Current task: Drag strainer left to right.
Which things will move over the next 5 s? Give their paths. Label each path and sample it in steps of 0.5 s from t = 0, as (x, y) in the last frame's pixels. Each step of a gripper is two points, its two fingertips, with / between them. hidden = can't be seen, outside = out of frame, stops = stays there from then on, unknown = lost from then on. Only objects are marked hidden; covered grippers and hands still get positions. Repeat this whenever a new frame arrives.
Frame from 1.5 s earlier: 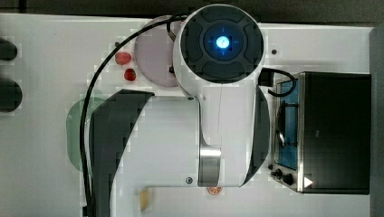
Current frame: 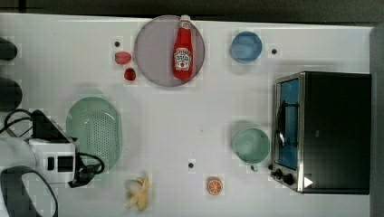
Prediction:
green oval strainer: (94, 135) (94, 135) (94, 135) (94, 135) (94, 135) (105, 135) (131, 133) (159, 133) (180, 134) (195, 136) (204, 137)
gripper: (89, 167)/(66, 142) (69, 158)/(58, 131) (88, 162)/(85, 137) (104, 153)/(104, 129) (115, 146)/(115, 122) (125, 148)/(126, 123) (150, 148)/(151, 124) (176, 144)/(179, 120) (196, 144)/(197, 120) (212, 146)/(213, 122) (215, 146)/(213, 122)

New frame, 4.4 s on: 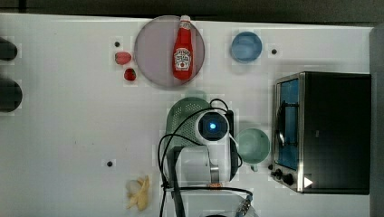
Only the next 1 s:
green oval strainer: (193, 135) (203, 136) (205, 137)
gripper: (209, 147)/(210, 123) (215, 146)/(215, 122) (220, 147)/(211, 120)

